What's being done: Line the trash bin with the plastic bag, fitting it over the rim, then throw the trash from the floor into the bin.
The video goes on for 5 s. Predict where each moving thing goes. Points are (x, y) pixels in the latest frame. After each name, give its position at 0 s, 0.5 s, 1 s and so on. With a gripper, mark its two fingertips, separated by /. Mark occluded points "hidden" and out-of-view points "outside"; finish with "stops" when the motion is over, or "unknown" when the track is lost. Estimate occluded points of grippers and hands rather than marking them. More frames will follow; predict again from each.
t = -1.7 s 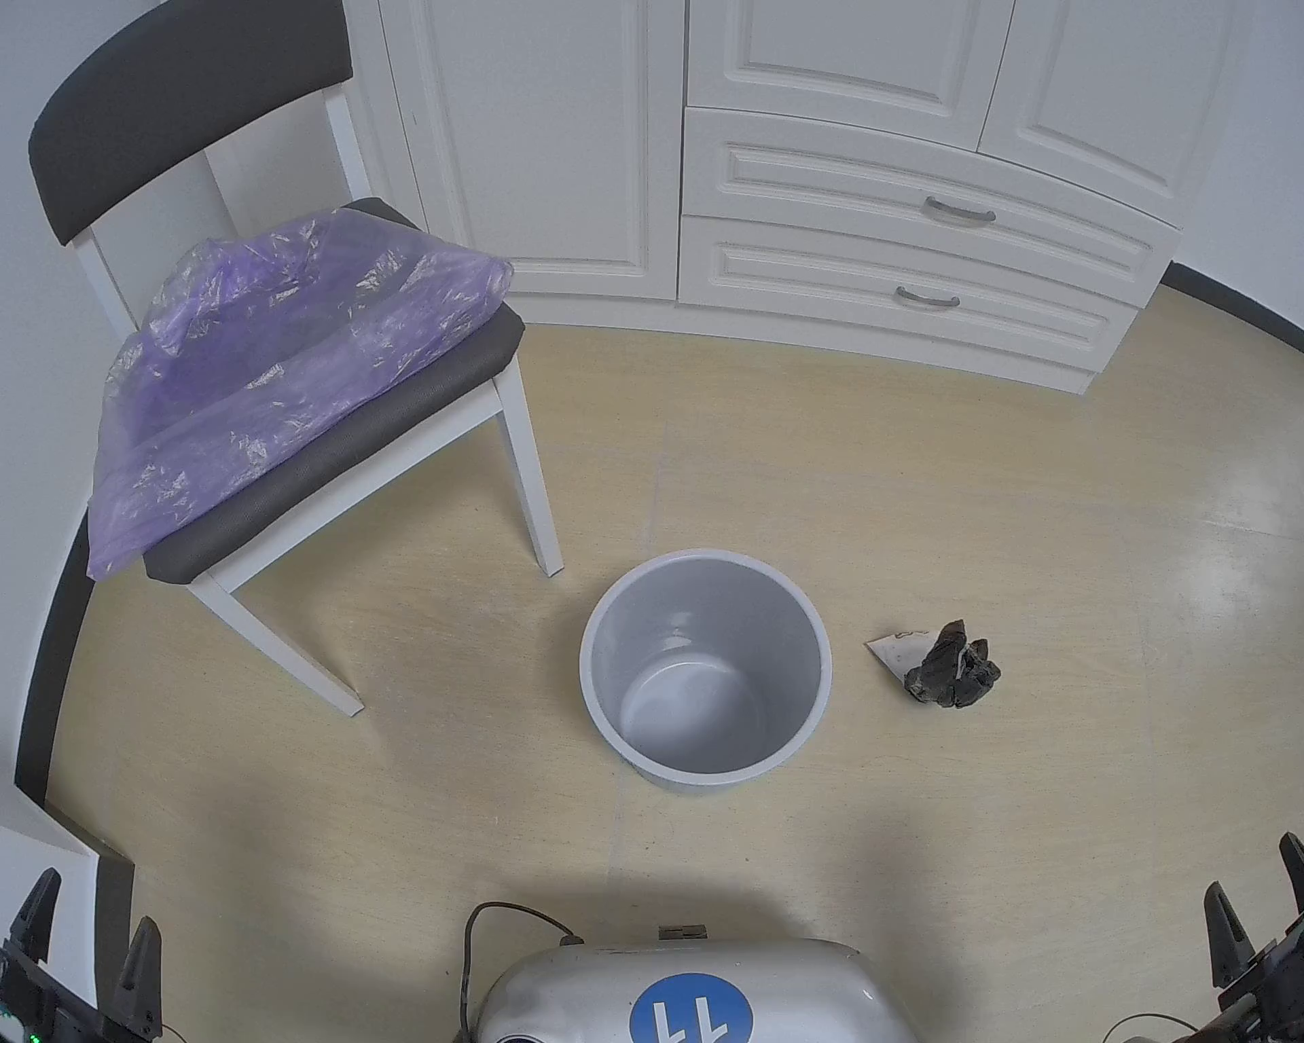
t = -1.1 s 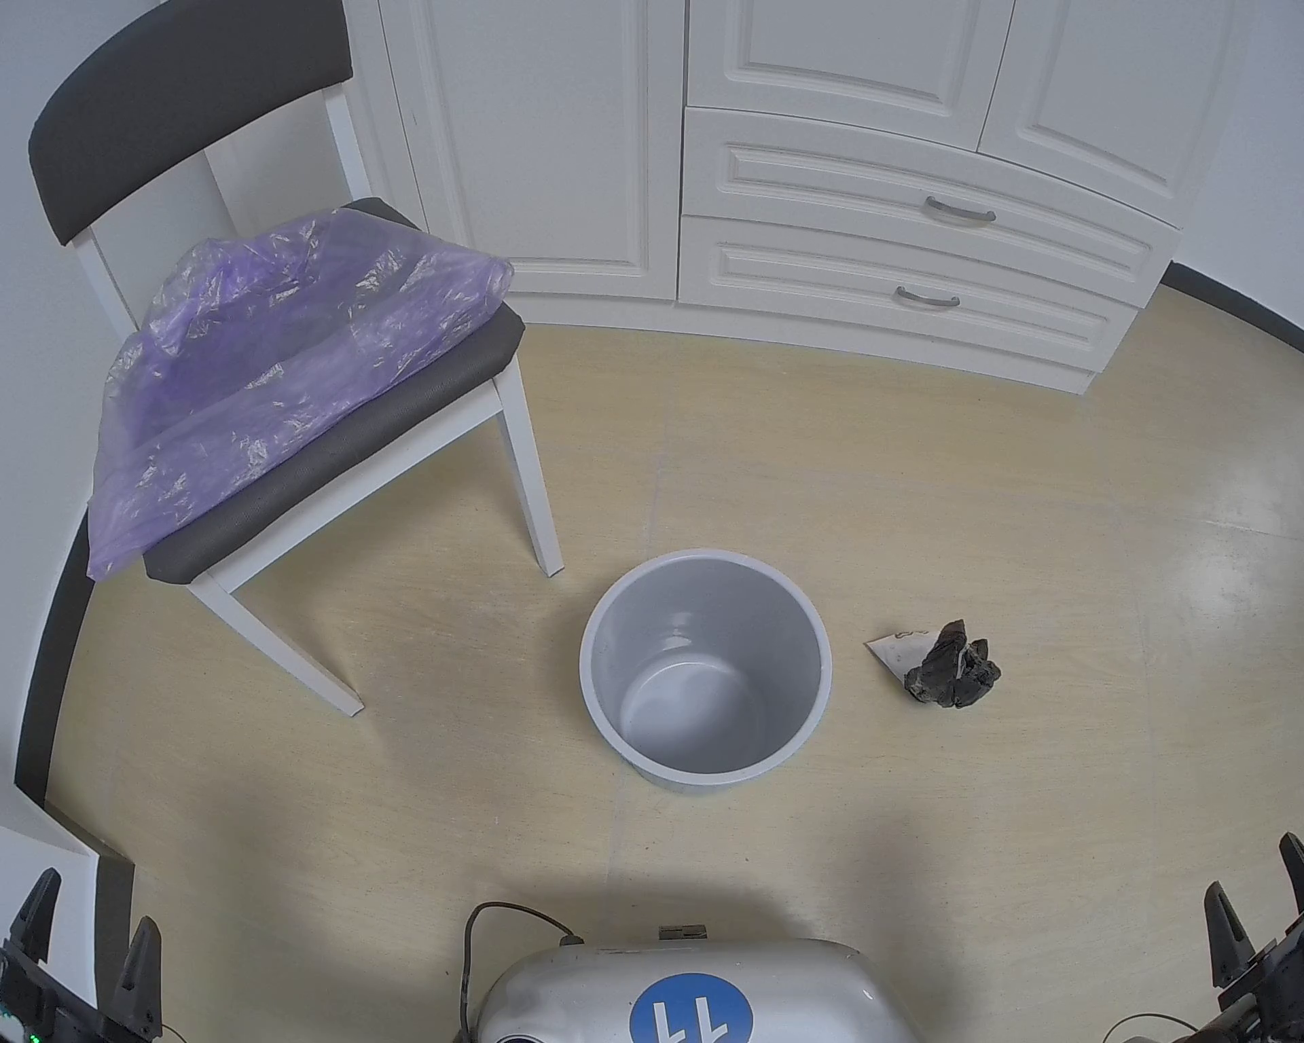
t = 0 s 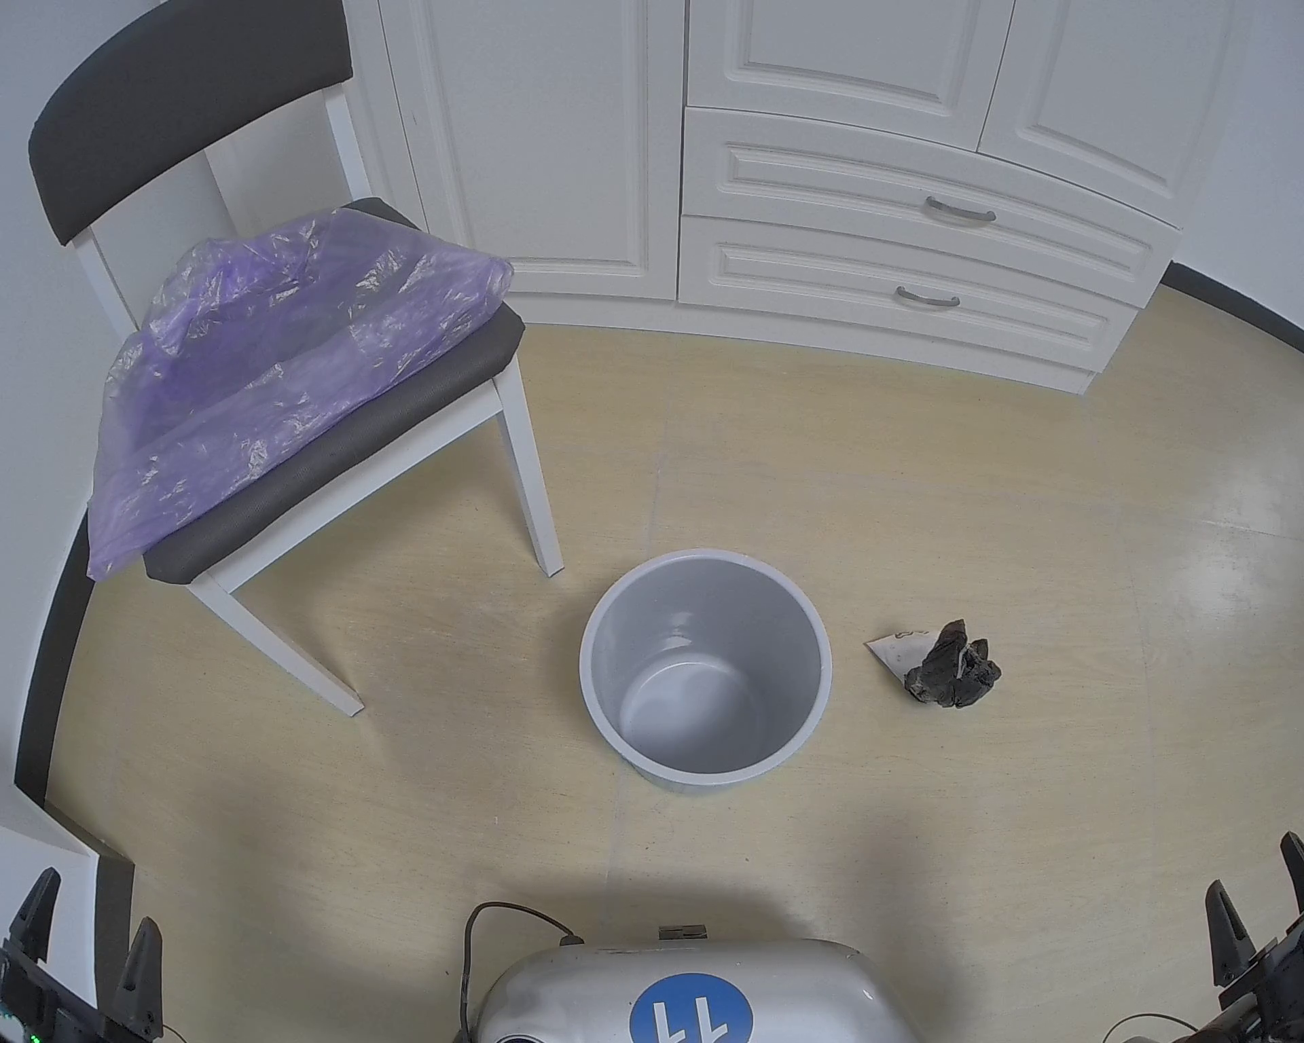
robot's left gripper: (56, 874)/(148, 920) (56, 874)/(148, 919) (60, 874)/(155, 925) (55, 874)/(143, 915) (60, 874)/(154, 924) (49, 865)/(144, 915) outside/(52, 839) (24, 715)/(126, 779) (17, 633)/(119, 683) (16, 594)/(107, 626) outside/(70, 593)
robot's right gripper: (1215, 886)/(1284, 840) (1215, 886)/(1285, 840) (1212, 890)/(1284, 839) (1218, 883)/(1286, 839) (1218, 883)/(1288, 836) (1245, 862)/outside outside (1290, 697)/outside (1247, 532)/outside (1207, 482)/(1277, 485) (1129, 405)/(1215, 439)

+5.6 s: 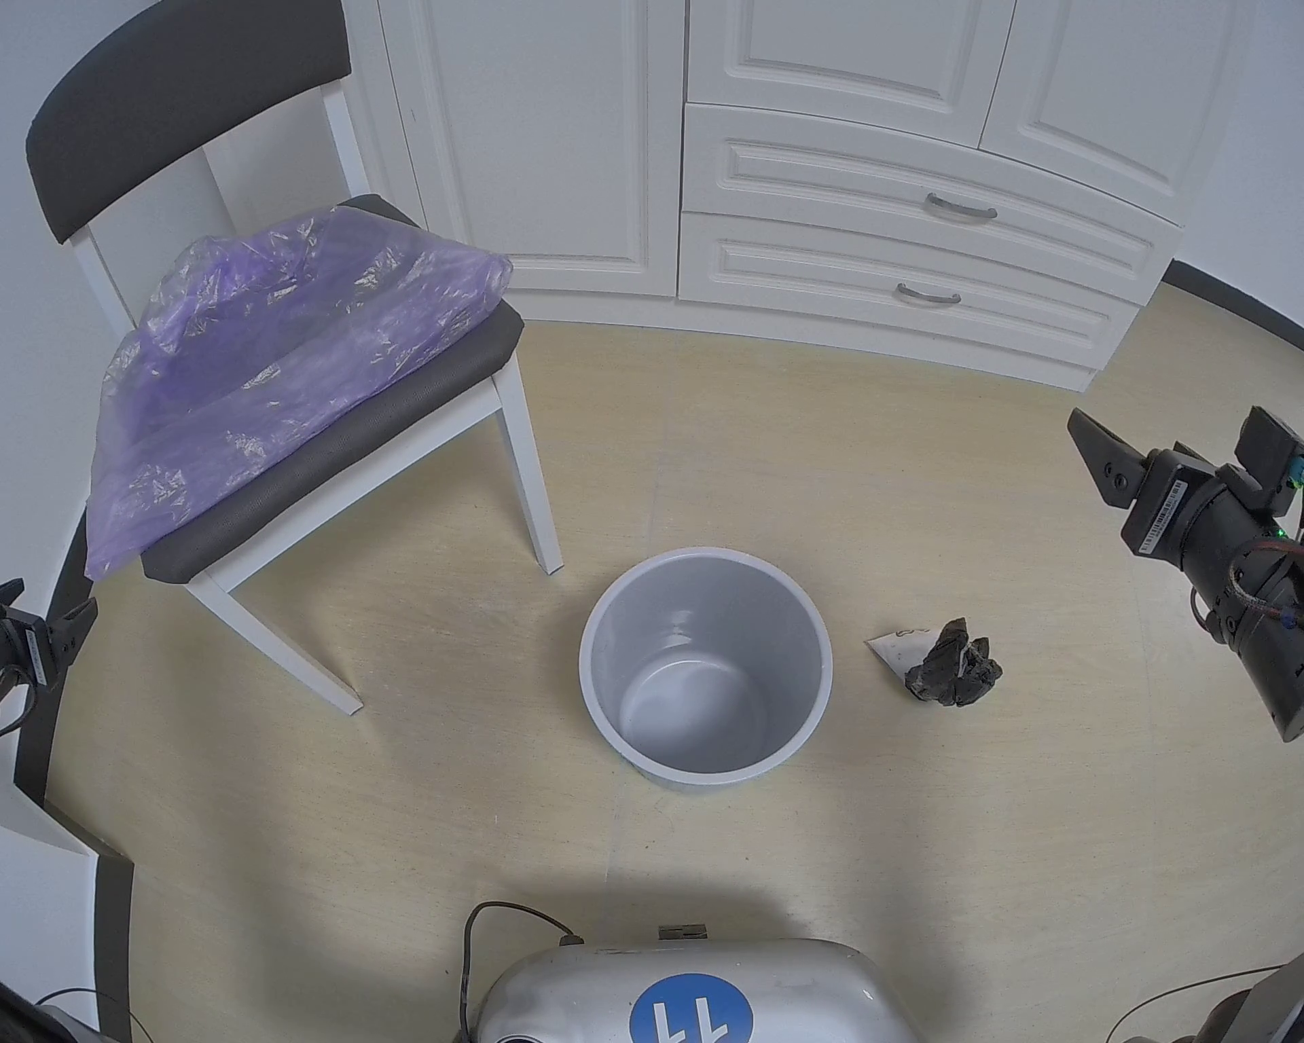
robot's left gripper: (19, 586)/(89, 603) (18, 572)/(87, 583) (37, 564)/(103, 557) (34, 511)/(97, 483) (47, 522)/(110, 495) (61, 542)/(123, 520) (55, 549)/(116, 526) (62, 489)/(127, 473) (85, 495)/(153, 480) (86, 486)/(143, 473) (105, 470)/(109, 469)
robot's right gripper: (1078, 418)/(1175, 450) (1073, 422)/(1170, 453) (1074, 419)/(1171, 451) (1077, 413)/(1174, 446) (1075, 416)/(1172, 449) (1073, 417)/(1170, 450) (1074, 415)/(1171, 448) (1073, 415)/(1170, 448) (1068, 416)/(1166, 448) (1064, 421)/(1163, 452) (1049, 403)/(1152, 432)

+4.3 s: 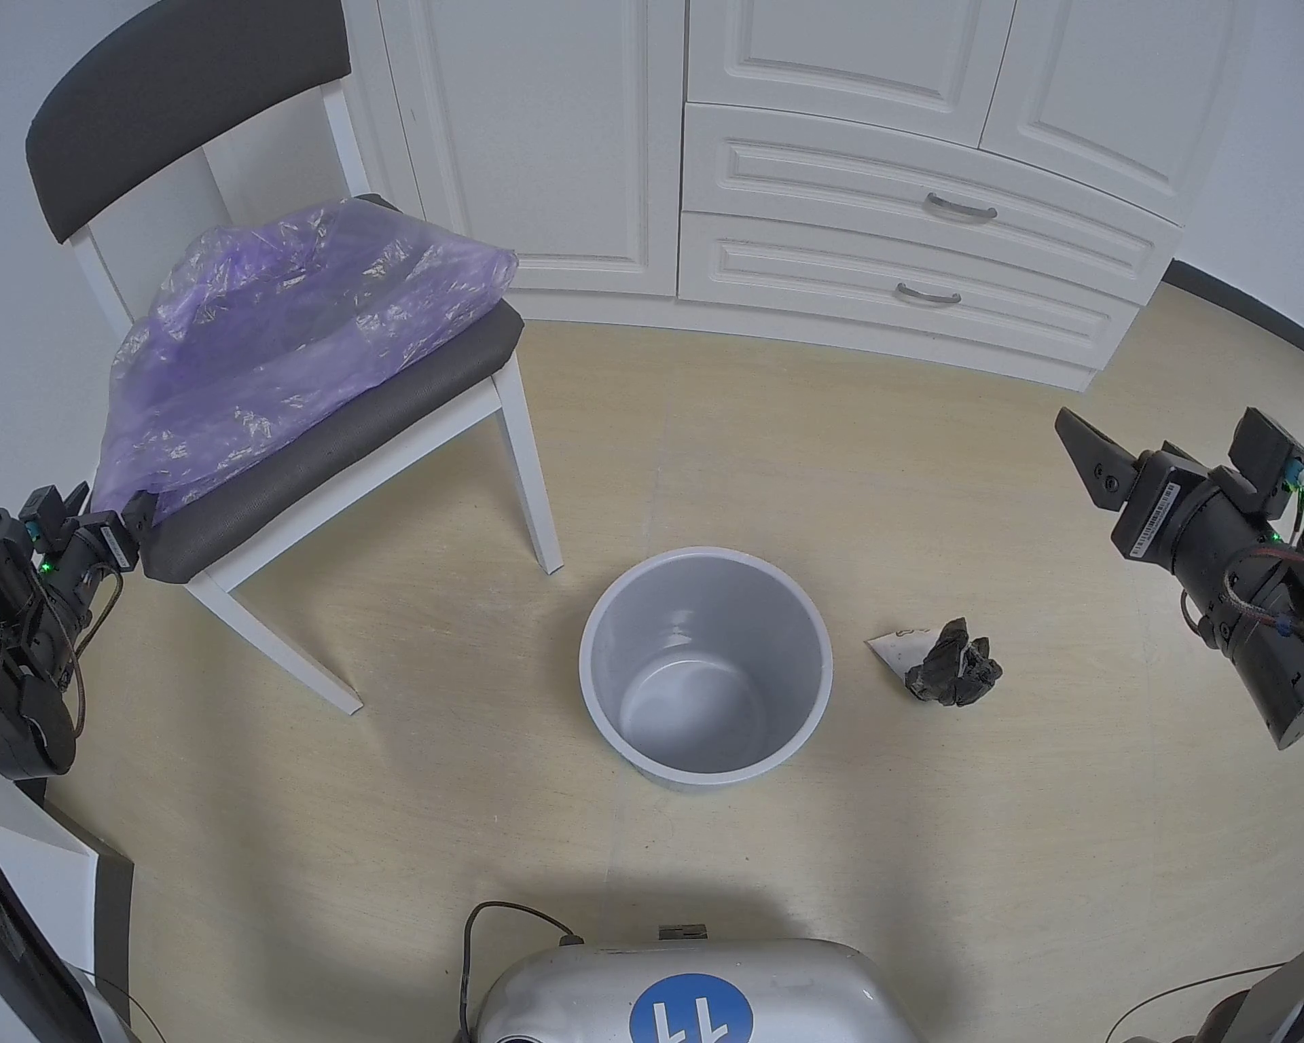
purple plastic bag: (283, 346) (285, 348) (295, 346) (318, 341) (341, 335) (359, 342) (397, 383) (434, 439) (449, 497) (435, 543) (429, 568)
robot's left gripper: (83, 490)/(152, 475) (106, 475)/(110, 474) (114, 485)/(118, 485) (183, 429)/(189, 430) (233, 339)/(238, 340) (224, 364)/(230, 365) (307, 347)/(314, 348) (318, 369)/(325, 372) (266, 347)/(272, 350) (237, 364)/(242, 369) (249, 385)/(254, 391)
robot's right gripper: (1067, 417)/(1164, 450) (1061, 430)/(1160, 458) (1035, 314)/(1142, 355) (1022, 399)/(1136, 408) (999, 435)/(1119, 436) (1043, 389)/(1157, 406) (974, 430)/(1097, 438) (871, 532)/(1002, 522) (776, 683)/(911, 638) (792, 654)/(927, 613) (801, 693)/(916, 671)

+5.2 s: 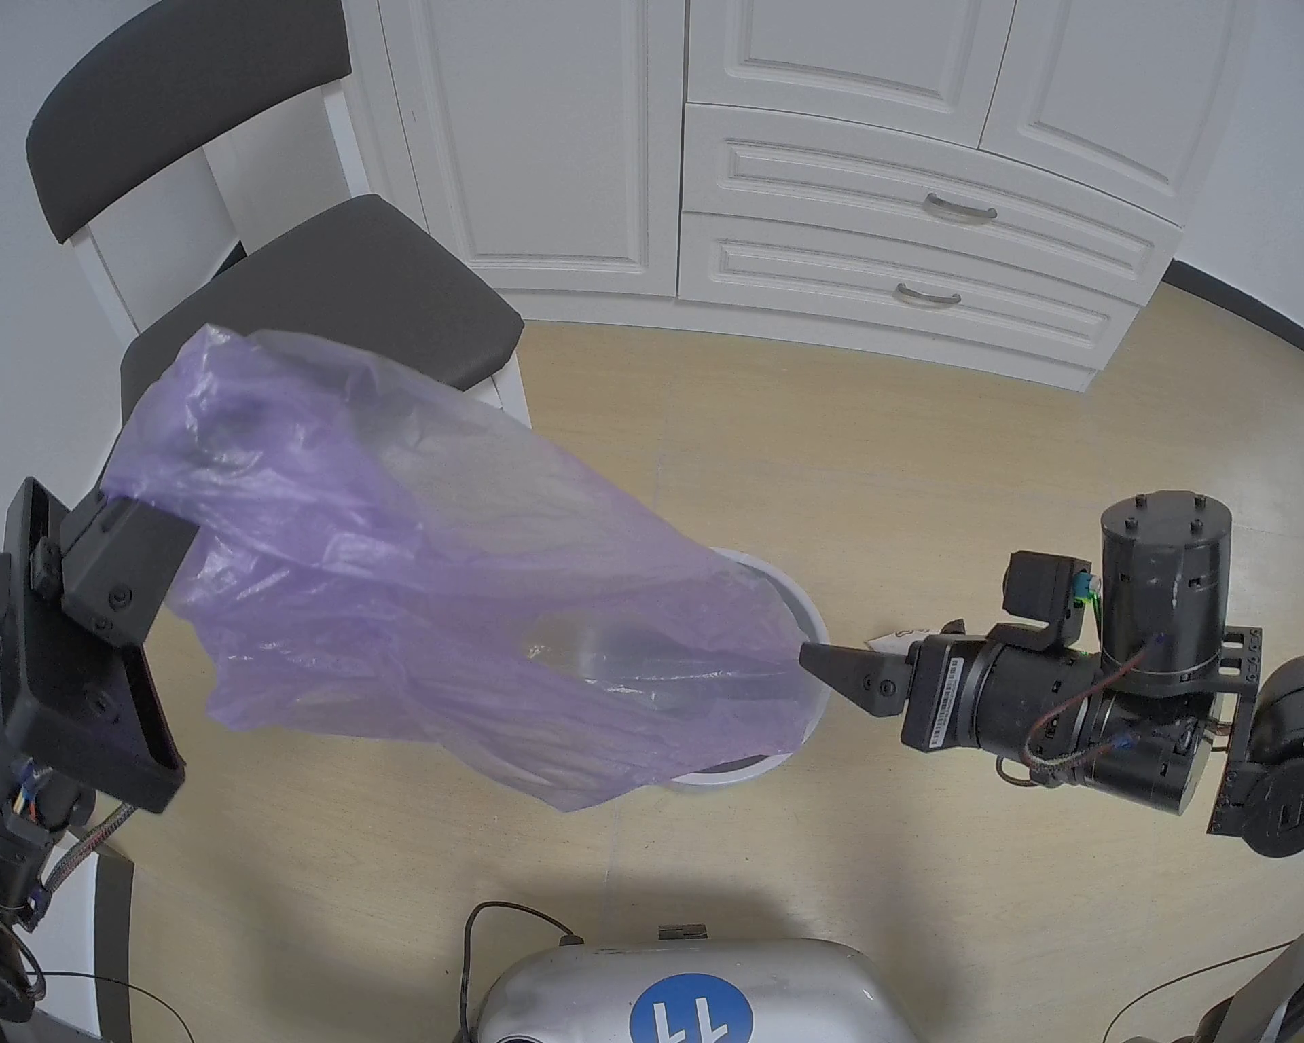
purple plastic bag: (432, 574) (417, 554) (410, 552) (405, 573) (387, 595) (377, 599) (368, 604) (360, 610) (352, 616) (350, 611) (398, 618)
robot's left gripper: (241, 384)/(246, 390) (203, 365)/(206, 372) (163, 340)/(164, 346) (163, 337)/(163, 343) (166, 336)/(166, 342) (168, 333)/(168, 338) (166, 329)/(167, 335) (166, 327)/(166, 332) (162, 311)/(163, 316) (161, 308)/(162, 312) (177, 319)/(178, 323)
robot's right gripper: (808, 655)/(916, 654) (806, 664)/(913, 663) (772, 660)/(880, 661) (737, 700)/(843, 694) (736, 739)/(841, 728) (733, 756)/(839, 737) (697, 858)/(799, 818) (671, 866)/(771, 827) (661, 844)/(762, 811) (667, 840)/(744, 814) (736, 779)/(741, 777)

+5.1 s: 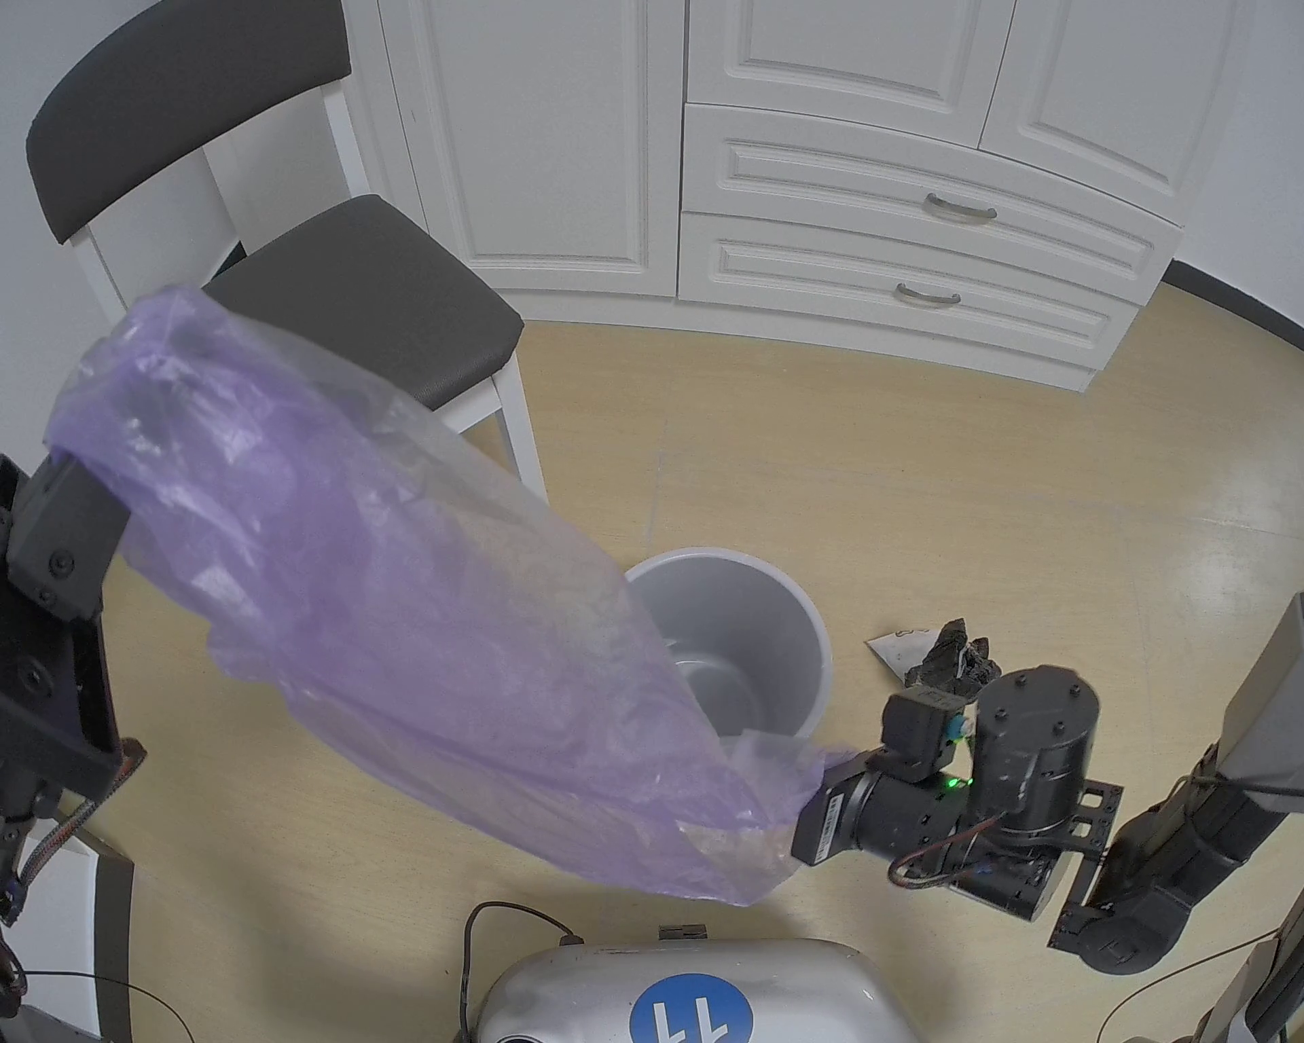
purple plastic bag: (407, 619) (595, 695) (683, 689) (690, 674) (698, 659) (701, 660) (697, 685) (697, 697) (710, 674) (771, 628) (789, 645)
robot's left gripper: (195, 329)/(197, 333) (353, 511)/(359, 518) (368, 555)/(375, 560) (340, 558)/(347, 563) (339, 558)/(345, 562) (333, 557)/(340, 561) (344, 581)/(350, 585) (342, 590)/(348, 593) (365, 552)/(372, 555) (502, 482)/(510, 487) (657, 542)/(666, 547)
robot's right gripper: (759, 752)/(764, 750) (873, 632)/(878, 631) (980, 541)/(985, 540) (1036, 577)/(1042, 573) (1084, 636)/(1090, 631) (1070, 691)/(1076, 686) (1053, 717)/(1058, 712) (1054, 717)/(1059, 713) (1053, 688)/(1058, 684) (1029, 557)/(1035, 553) (883, 617)/(891, 612)

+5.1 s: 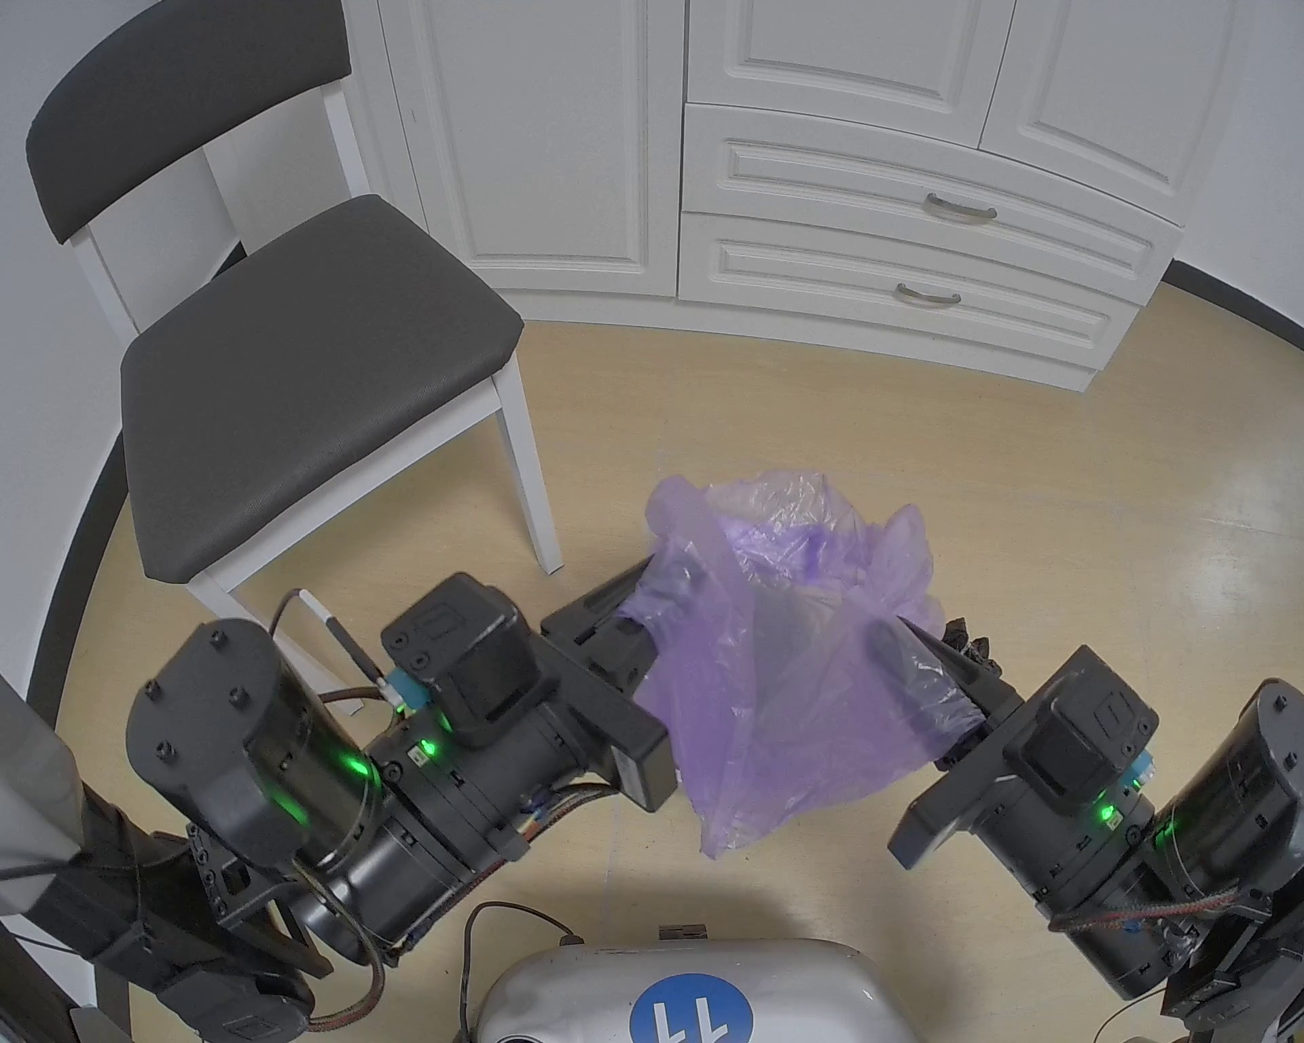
purple plastic bag: (790, 652) (778, 674) (758, 754) (750, 778) (736, 707) (733, 689) (733, 660) (736, 680) (728, 696) (720, 711) (717, 717)
robot's left gripper: (683, 558)/(692, 563) (663, 559)/(673, 565) (589, 624)/(598, 630) (578, 596)/(588, 602) (665, 515)/(674, 516) (665, 479)/(674, 478) (669, 496)/(678, 495) (686, 537)/(694, 536) (689, 573)/(695, 571) (690, 607)/(695, 604) (625, 624)/(630, 623)
robot's right gripper: (876, 635)/(884, 629) (895, 594)/(903, 589) (930, 684)/(937, 679) (923, 668)/(930, 663) (838, 669)/(846, 667) (832, 611)/(839, 613) (793, 563)/(798, 568) (778, 576)/(784, 581) (753, 611)/(758, 615) (762, 634)/(766, 637) (810, 636)/(814, 639)

